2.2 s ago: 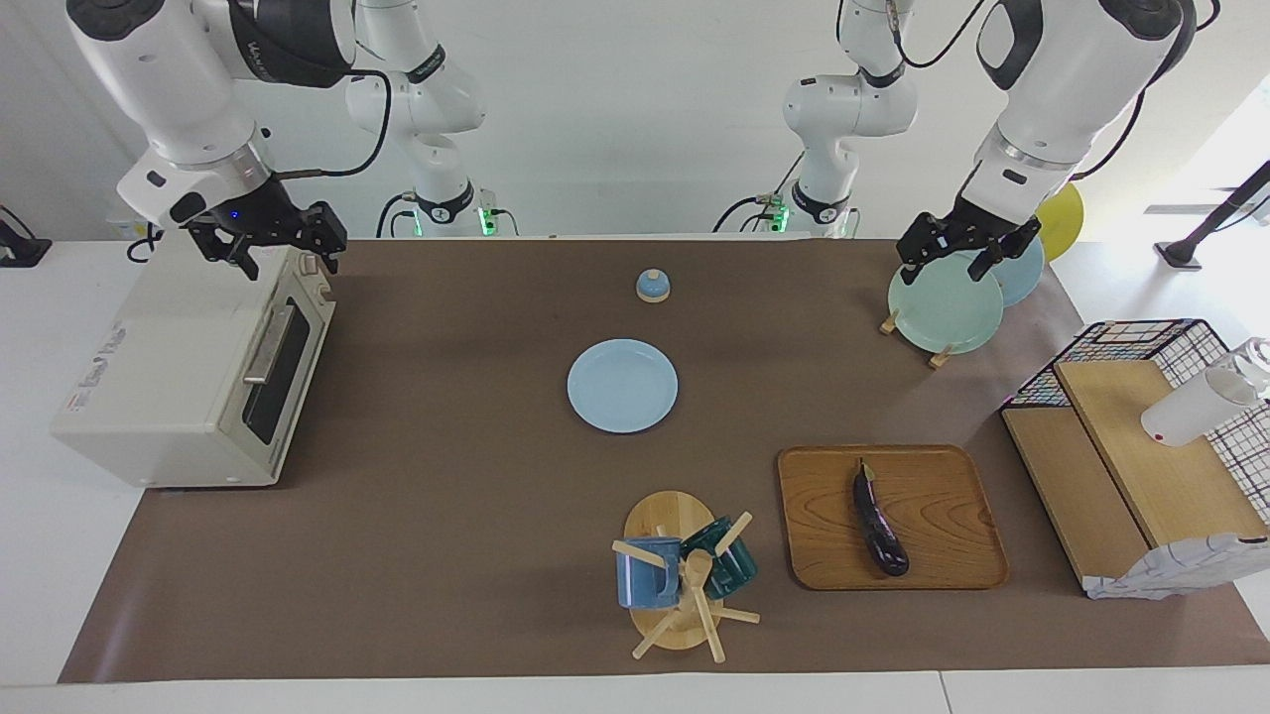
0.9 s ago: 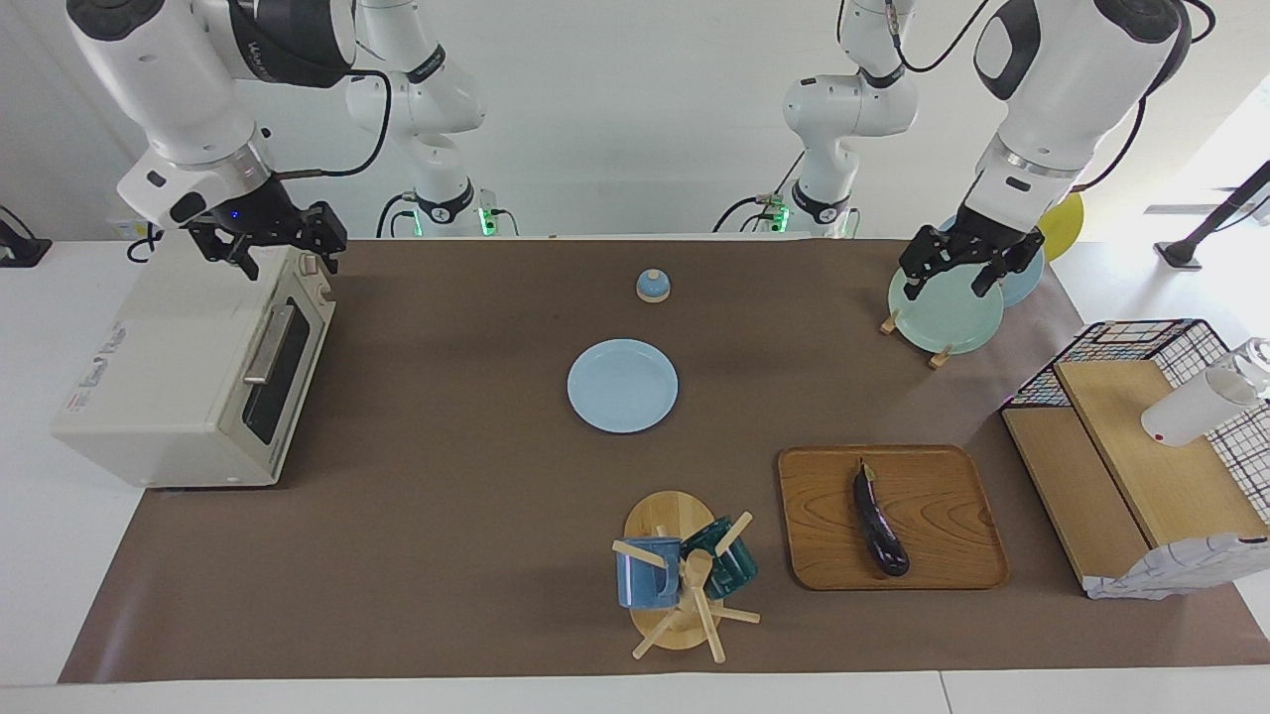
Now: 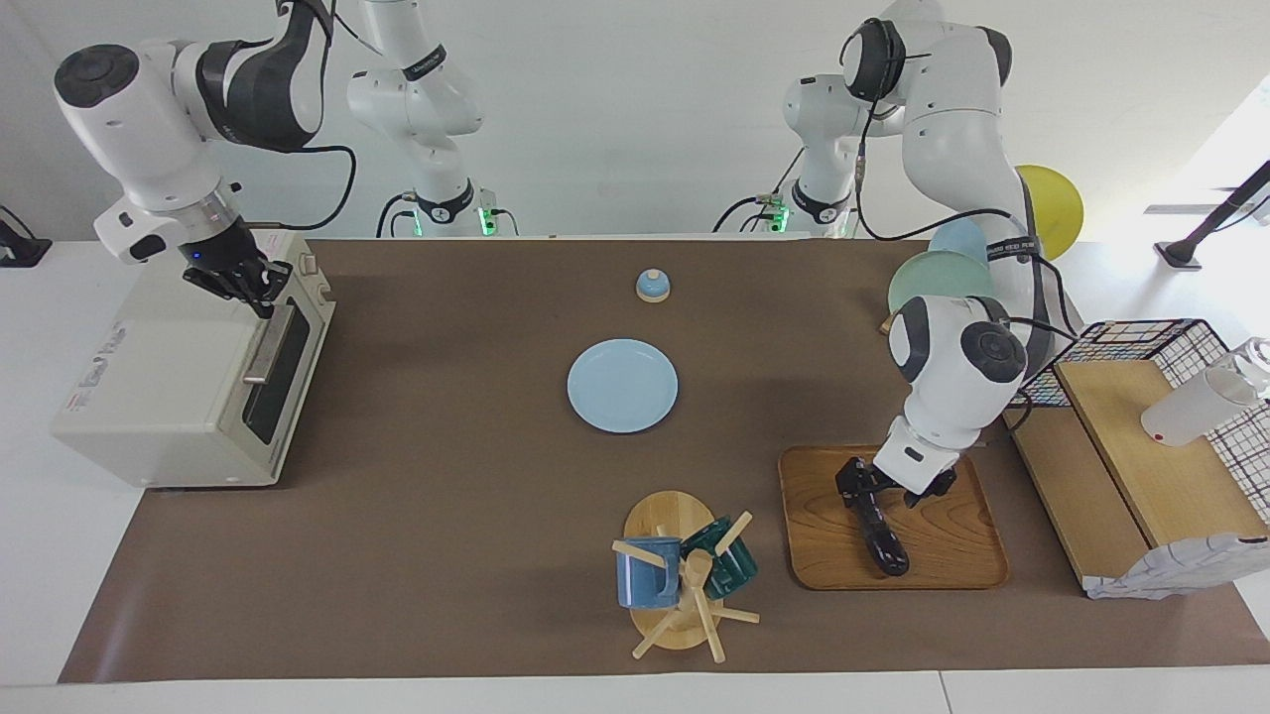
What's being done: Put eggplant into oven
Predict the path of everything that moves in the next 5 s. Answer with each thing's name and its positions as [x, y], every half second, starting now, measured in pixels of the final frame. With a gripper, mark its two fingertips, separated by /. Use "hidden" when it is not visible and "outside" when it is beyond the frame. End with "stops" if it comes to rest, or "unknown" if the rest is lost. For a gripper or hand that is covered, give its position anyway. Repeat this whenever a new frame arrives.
dark purple eggplant: [879, 524] [879, 524] [879, 524] [877, 523] [876, 522] [845, 465] [747, 391] [653, 369] [629, 375] stops
oven door with glass window: [280, 371] [280, 371] [280, 371] [303, 378] [326, 386] [340, 394] stops
robot's left gripper: [852, 504]/[909, 504] [853, 513]/[910, 514] [852, 520]/[902, 521] [843, 522]/[892, 524] [857, 526]/[877, 526] [854, 464]/[876, 464] [724, 376]/[745, 375] [628, 370]/[648, 370] [611, 381]/[629, 382] [610, 383]/[635, 384] [631, 381]/[685, 381]
robot's right gripper: [267, 314]/[267, 314] [267, 331]/[267, 331] [266, 339]/[266, 339] [303, 347]/[303, 347] [365, 384]/[366, 384] [391, 403]/[392, 403] [402, 417]/[403, 417] [401, 416]/[401, 416] [396, 416]/[396, 416] [404, 416]/[406, 415] [400, 410]/[435, 410]

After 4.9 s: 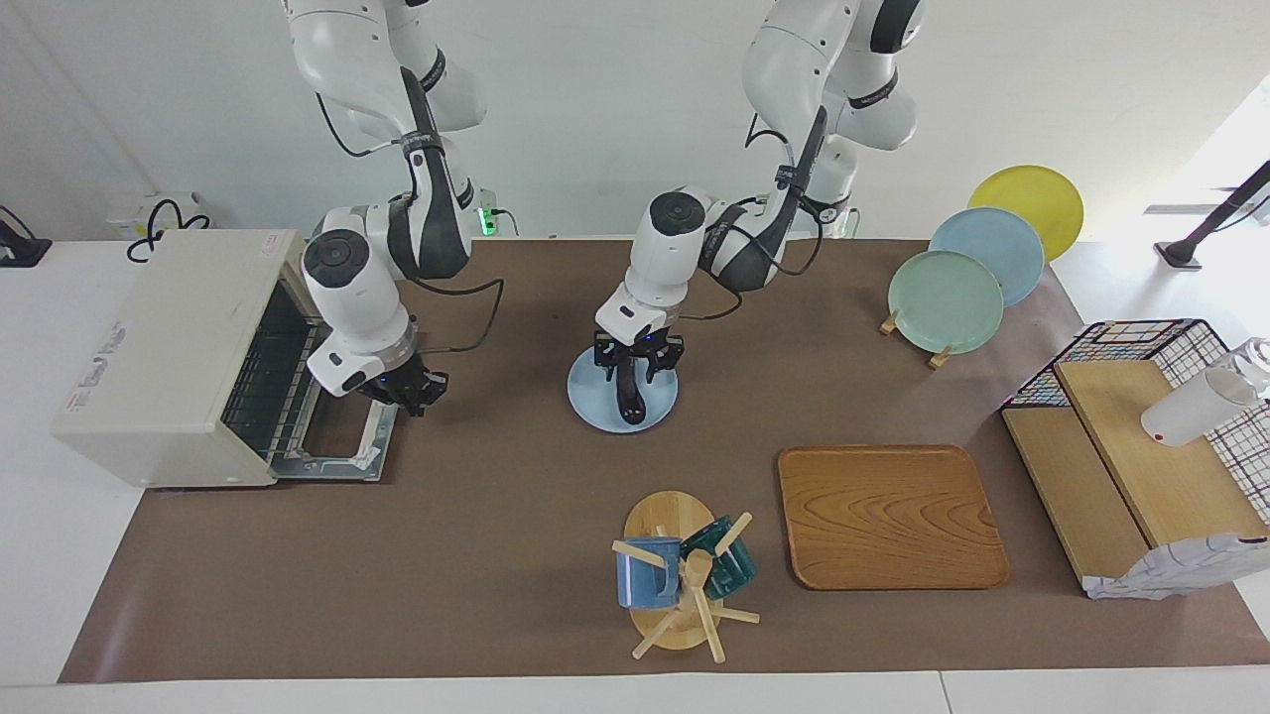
dark purple eggplant: [629, 383] [629, 383] [629, 383] [629, 383] [629, 383] [609, 379] [524, 382] [395, 367] [293, 364] [257, 372] [267, 368]
light blue plate: [621, 385] [621, 385] [621, 385] [621, 385] [621, 385] [606, 381] [524, 382] [405, 365] [313, 362] [280, 370] [282, 370]
robot's left gripper: [617, 381]/[669, 382] [700, 389]/[756, 384] [846, 389]/[908, 385] [903, 333]/[968, 331] [903, 308]/[967, 307] [912, 284]/[978, 283] stops
robot's right gripper: [406, 411]/[432, 412] [424, 405]/[481, 402] [575, 361]/[634, 361] [658, 385]/[711, 386] [657, 388]/[685, 388] [662, 380]/[663, 380] [582, 380]/[584, 380] [432, 345]/[434, 345] [351, 349]/[352, 348] [332, 356]/[334, 356] [337, 356]/[369, 350]

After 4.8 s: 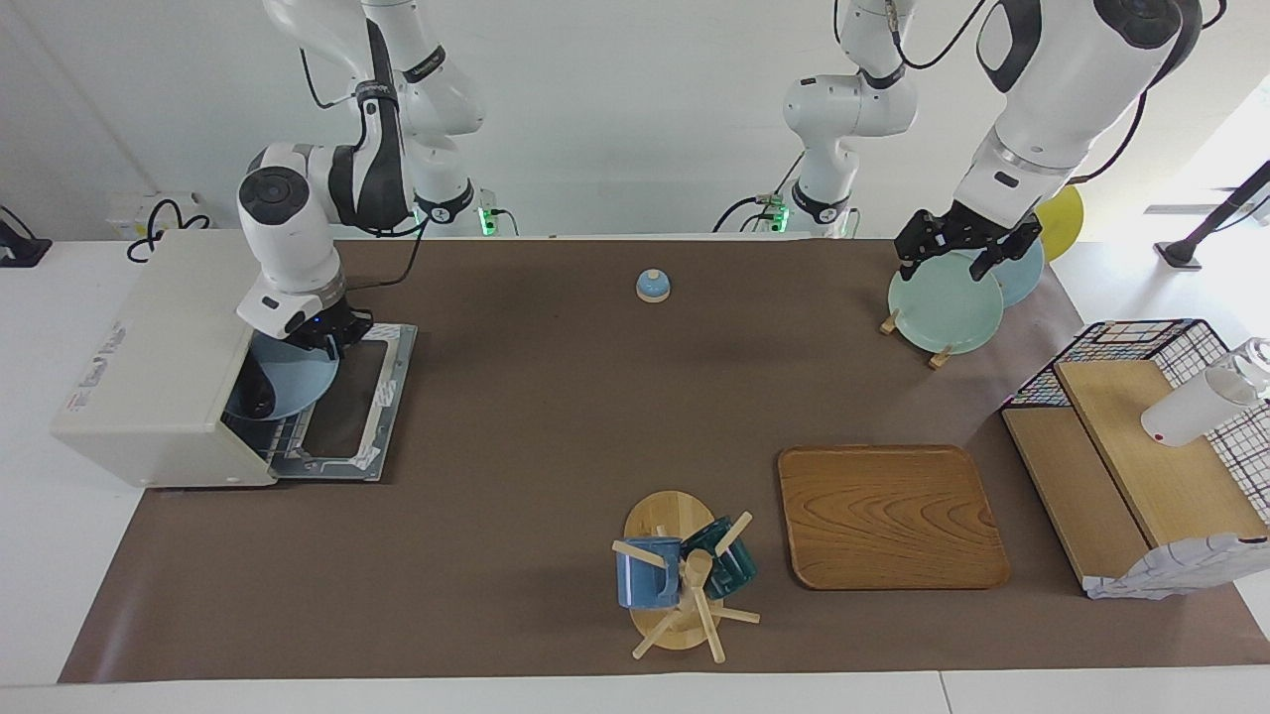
dark purple eggplant: [254, 373] [280, 364] [294, 361] [281, 365] [289, 363] hidden hidden hidden hidden hidden hidden
light blue plate: [278, 371] [285, 369] [286, 369] [286, 369] [286, 369] [254, 375] [238, 378] stops
oven door with glass window: [345, 401] [345, 401] [345, 401] [345, 401] [345, 401] [300, 380] [281, 371] stops
robot's right gripper: [330, 357]/[343, 355] [376, 362]/[390, 359] [416, 396]/[416, 396] [407, 398]/[407, 398] [404, 394]/[404, 394] [336, 350]/[337, 350] [277, 313]/[278, 313] [284, 286]/[312, 281] [260, 283]/[333, 271] [268, 275]/[338, 267] [265, 270]/[336, 263]

